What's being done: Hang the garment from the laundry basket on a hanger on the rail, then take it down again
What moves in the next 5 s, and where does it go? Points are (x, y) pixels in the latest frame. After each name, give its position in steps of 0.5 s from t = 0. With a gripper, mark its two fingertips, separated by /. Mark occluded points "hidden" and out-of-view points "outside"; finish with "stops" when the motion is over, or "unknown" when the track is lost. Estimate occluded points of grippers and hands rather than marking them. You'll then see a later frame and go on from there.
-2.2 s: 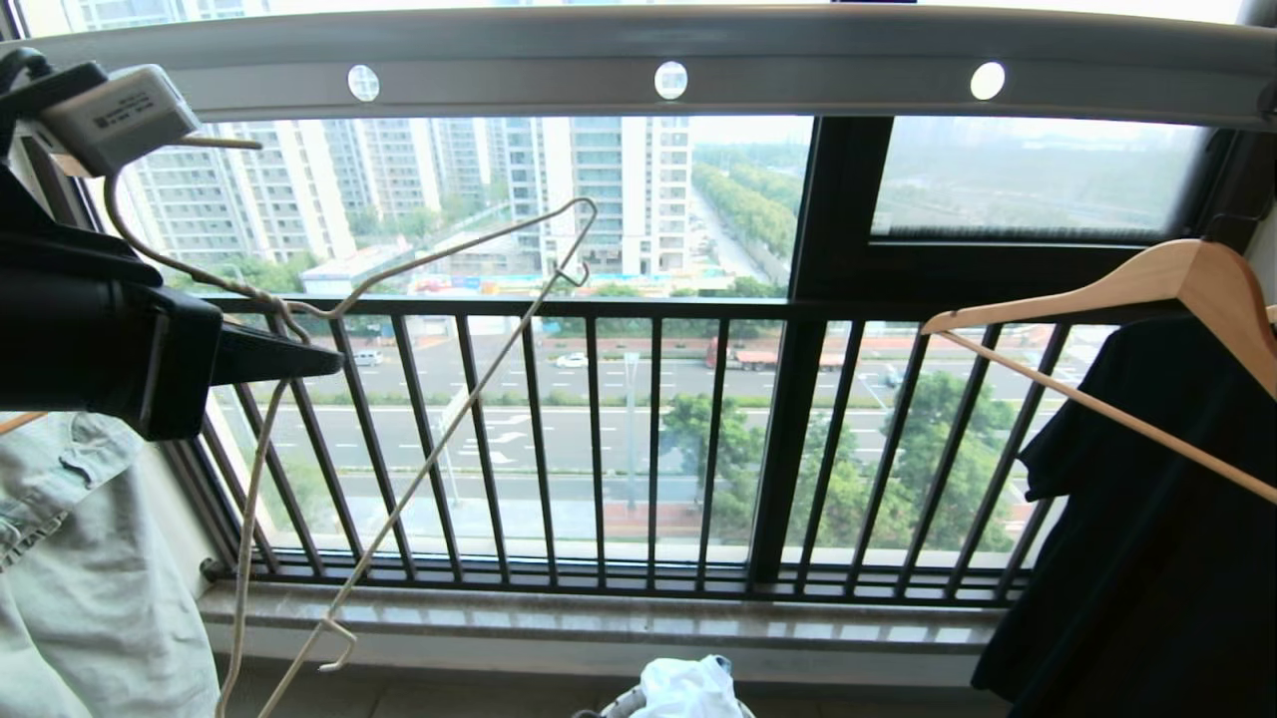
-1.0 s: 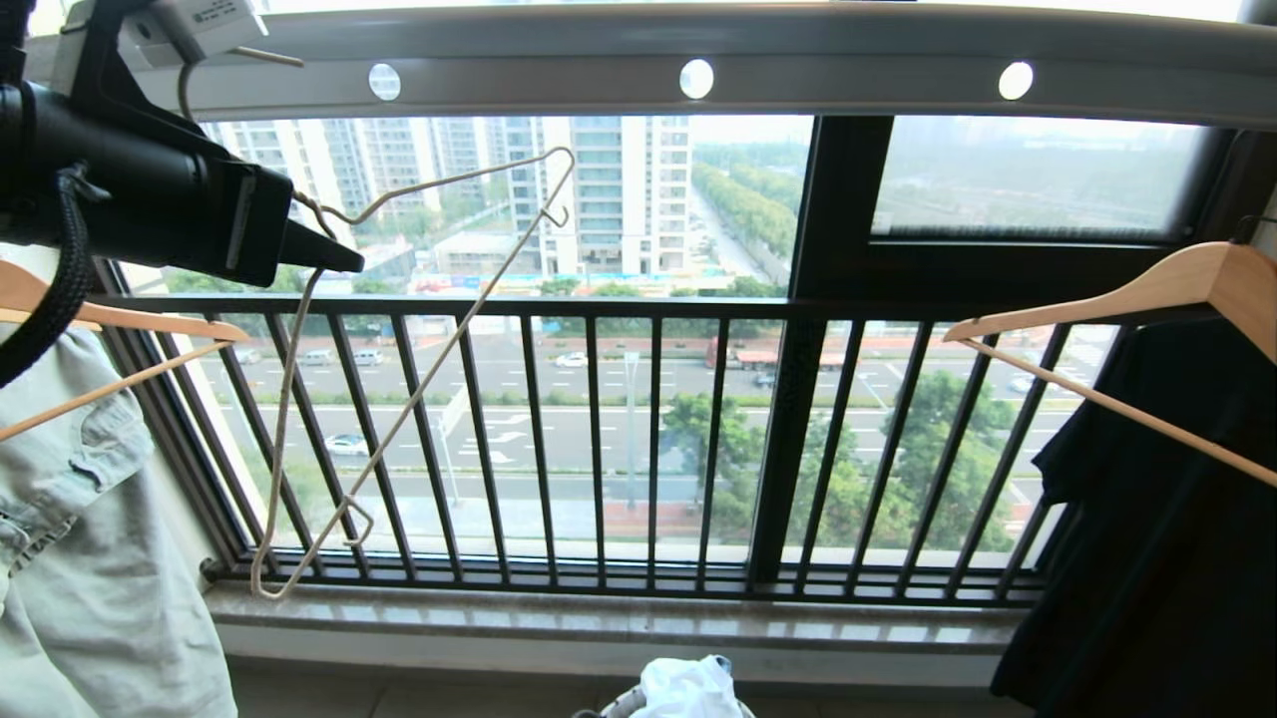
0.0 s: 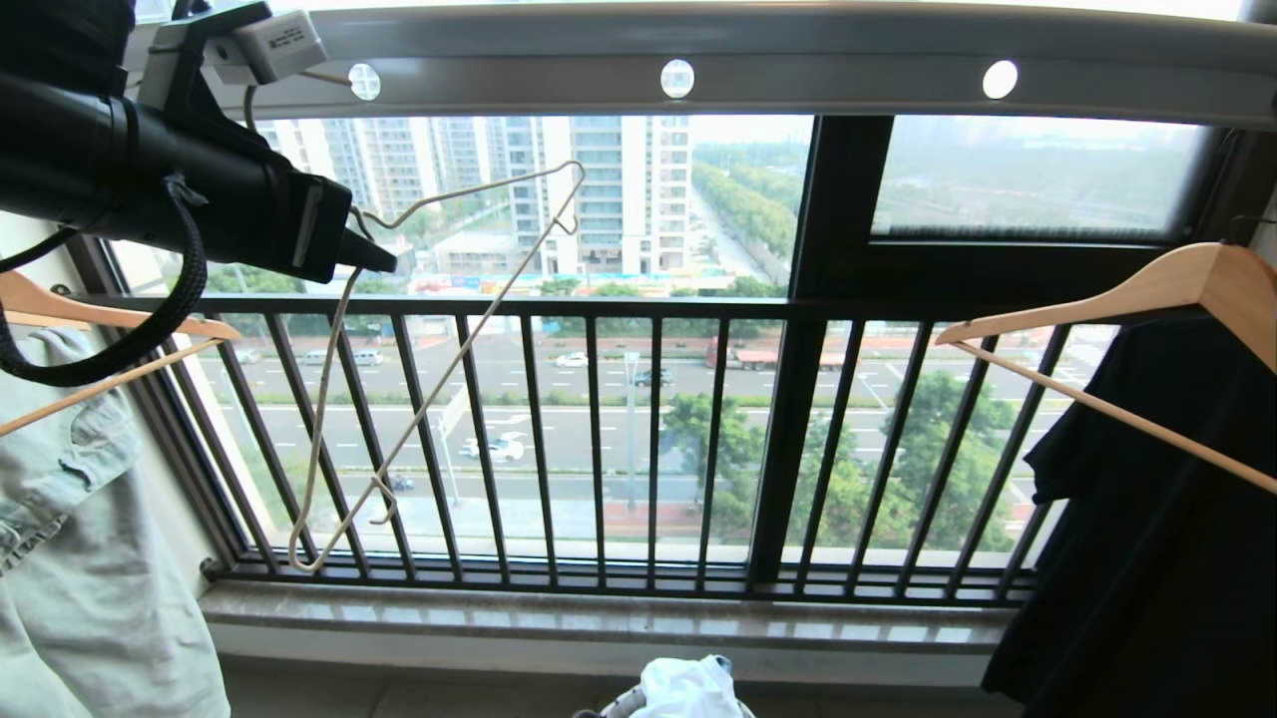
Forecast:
beige wire hanger: (407, 315) (413, 313) (419, 311) (435, 312) (437, 313) (494, 195) (473, 220) (431, 285) (397, 340) (411, 332) (425, 323)
robot's left gripper: (391, 260)/(395, 261) (393, 254)/(397, 255) (404, 258)/(408, 259) (420, 265)/(424, 266) (422, 270)/(427, 271) (408, 270)/(439, 278) (386, 257)/(458, 274) (368, 244)/(458, 265) (307, 220)/(414, 245) (79, 188)/(209, 222) outside

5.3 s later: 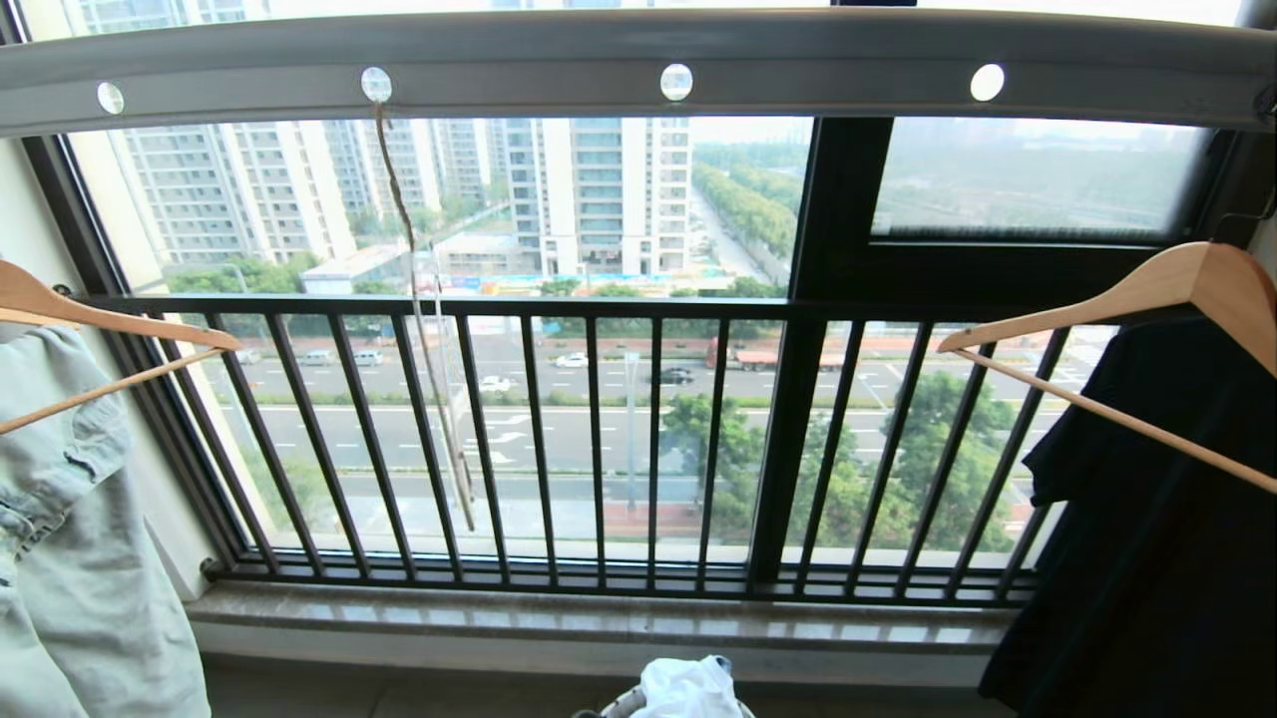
beige wire hanger: (433, 319) (371, 346) (391, 314) (390, 333) (365, 333) (339, 340) (381, 330) (342, 347) (407, 341) (344, 352) (405, 333)

